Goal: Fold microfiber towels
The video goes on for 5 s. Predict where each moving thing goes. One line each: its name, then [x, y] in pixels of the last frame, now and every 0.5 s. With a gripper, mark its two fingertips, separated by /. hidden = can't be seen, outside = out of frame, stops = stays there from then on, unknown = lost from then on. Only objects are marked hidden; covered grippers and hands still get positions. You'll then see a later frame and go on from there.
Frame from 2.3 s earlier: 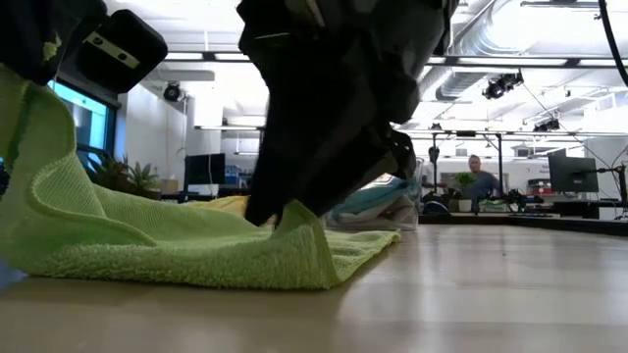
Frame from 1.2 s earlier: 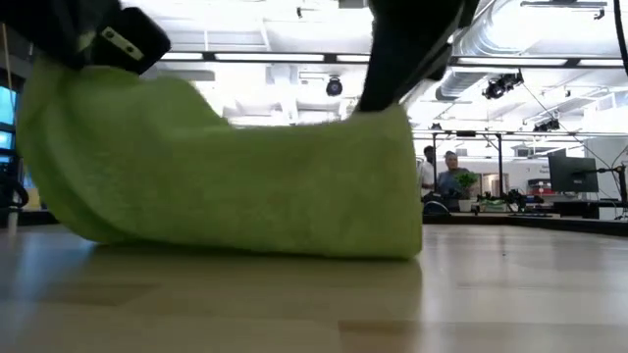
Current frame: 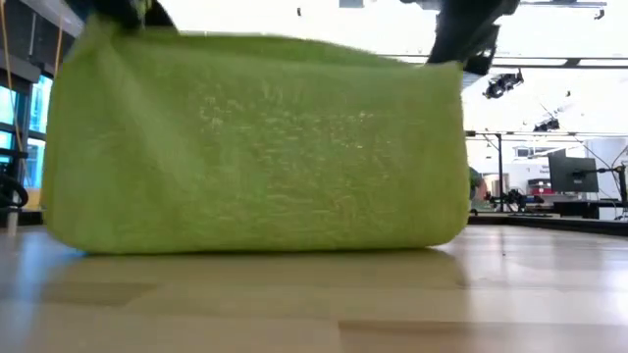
green microfiber towel: [253, 149] [247, 200] [249, 210] [247, 218] [240, 225] [233, 232] stops
robot's left gripper: outside [141, 122]/[141, 122] [156, 137]/[156, 137] [152, 158]/[152, 158] [168, 159]/[168, 159] [158, 164]/[157, 164] [161, 150]/[154, 149] [181, 52]/[179, 26] stops
robot's right gripper: [433, 76]/[433, 76] [399, 152]/[399, 152] [386, 176]/[386, 176] [384, 191]/[384, 191] [390, 192]/[390, 192] [392, 194]/[399, 195] [394, 153]/[403, 159] [344, 159]/[360, 172] [348, 199]/[368, 204] [338, 214]/[361, 220] [340, 228]/[359, 232]

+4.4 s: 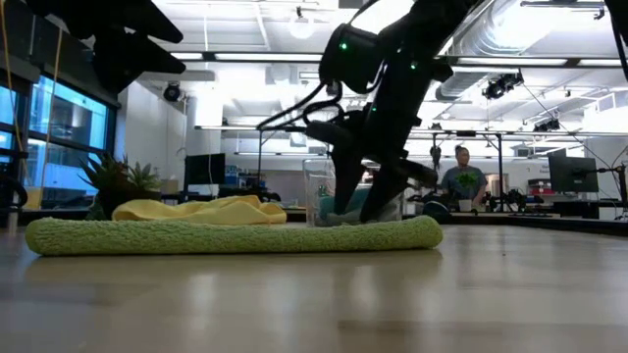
green microfiber towel: [234, 236] [234, 236] [234, 236] [235, 236] [243, 231] [290, 222] [295, 226] [300, 231] [304, 235] stops
robot's left gripper: [182, 50]/[180, 22] [181, 50]/[178, 21] [181, 50]/[178, 21] [181, 50]/[178, 21] [180, 52]/[177, 23] [178, 55]/[175, 27] [171, 69]/[167, 44] [171, 67]/[168, 42] [170, 75]/[165, 52] [200, 179]/[199, 172] [207, 219]/[200, 218]
robot's right gripper: [339, 215]/[361, 221] [338, 227]/[359, 232] [347, 228]/[350, 229] [352, 228]/[352, 228] [372, 195]/[372, 195] [410, 159]/[410, 159] [453, 138]/[453, 138] [451, 172]/[451, 172] [424, 182]/[424, 182] stops

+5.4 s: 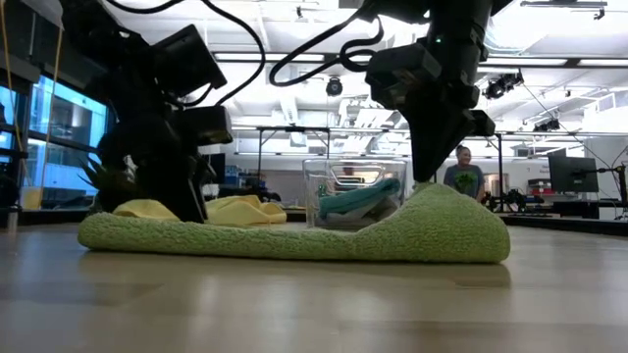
robot's left gripper: [204, 217]/[200, 215] [204, 210]/[204, 210] [185, 179]/[185, 178] [181, 179]/[181, 179] [185, 180]/[183, 178] [181, 178]/[176, 176] [191, 142]/[187, 134] [189, 31]/[186, 7] [173, 37]/[168, 9] [173, 42]/[168, 14] [170, 53]/[165, 27]
robot's right gripper: [422, 181]/[422, 181] [422, 181]/[422, 181] [415, 182]/[415, 182] [430, 188]/[430, 188] [428, 187]/[428, 187] [428, 187]/[428, 187] [417, 185]/[430, 187] [422, 130]/[440, 138] [482, 153]/[517, 182] [435, 226]/[480, 246] [423, 237]/[466, 252]

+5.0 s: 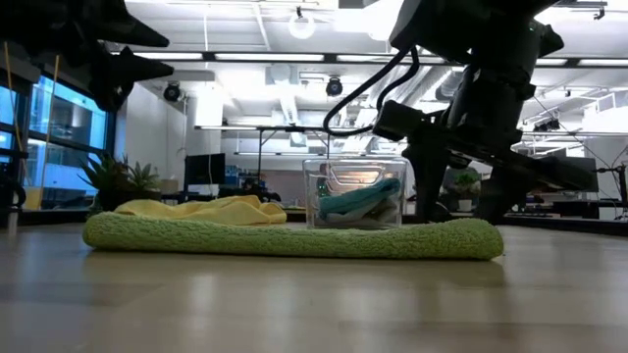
green microfiber towel: [293, 238] [300, 239] [335, 239] [459, 233] [482, 220] [447, 209] [427, 210] [409, 226] [405, 229] stops
robot's left gripper: [170, 53]/[165, 27] [168, 60]/[163, 35] [169, 58]/[164, 33] [171, 52]/[166, 25] [172, 54]/[169, 29] [172, 55]/[169, 31] [171, 58]/[169, 33] [171, 58]/[168, 34] [172, 58]/[169, 33] [218, 82]/[220, 63] [338, 125]/[356, 101]
robot's right gripper: [423, 237]/[466, 252] [423, 257]/[447, 266] [467, 257]/[467, 257] [560, 229]/[560, 229] [515, 177]/[515, 177] [429, 164]/[429, 164] [407, 172]/[407, 172] [359, 133]/[378, 154] [344, 89]/[366, 124] [405, 97]/[431, 127] [466, 134]/[495, 153]

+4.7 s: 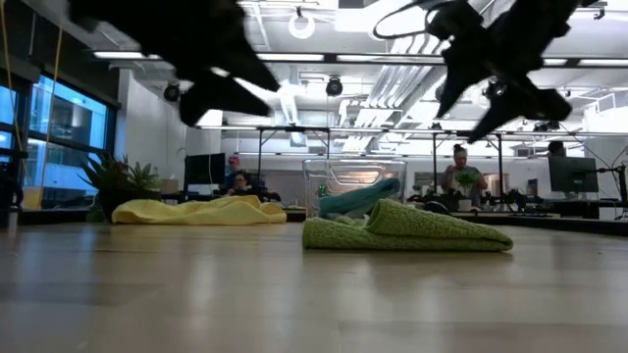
green microfiber towel: [405, 229] [405, 229] [405, 229] [405, 229] [405, 229] [405, 229] [409, 229] [414, 228] [419, 227] [397, 220] [385, 213]
robot's left gripper: [269, 95]/[278, 74] [347, 153]/[369, 129] [341, 170]/[365, 145] [325, 165]/[352, 149] [341, 195]/[371, 178] [336, 216]/[366, 200] [354, 208]/[381, 190] [369, 211]/[380, 204] [387, 199]/[387, 198] [360, 174]/[360, 174] [356, 159]/[357, 159]
robot's right gripper: [438, 118]/[467, 142] [476, 135]/[504, 153] [479, 135]/[505, 151] [477, 137]/[502, 151] [479, 139]/[503, 152] [476, 138]/[499, 151] [469, 135]/[493, 148] [463, 132]/[488, 146] stops

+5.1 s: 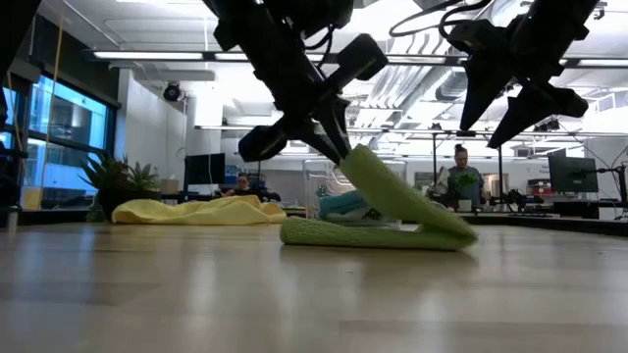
green microfiber towel: [383, 212] [339, 218] [328, 216] [320, 214] [320, 218] [322, 228] [322, 228] [322, 228] [324, 228] [325, 228] [341, 226]
robot's left gripper: [351, 155]/[351, 155] [321, 170]/[321, 170] [305, 164]/[305, 164] [313, 163]/[313, 163] [305, 167]/[313, 164] [249, 137]/[266, 134] [237, 56]/[244, 29] [226, 46]/[232, 18] stops
robot's right gripper: [464, 131]/[490, 147] [447, 125]/[471, 145] [441, 168]/[459, 181] [438, 168]/[455, 180] [437, 167]/[454, 179] [430, 159]/[450, 173] [389, 170]/[430, 199] [364, 218]/[410, 247] [346, 226]/[393, 251] [379, 246]/[392, 251] [390, 248]/[391, 248]

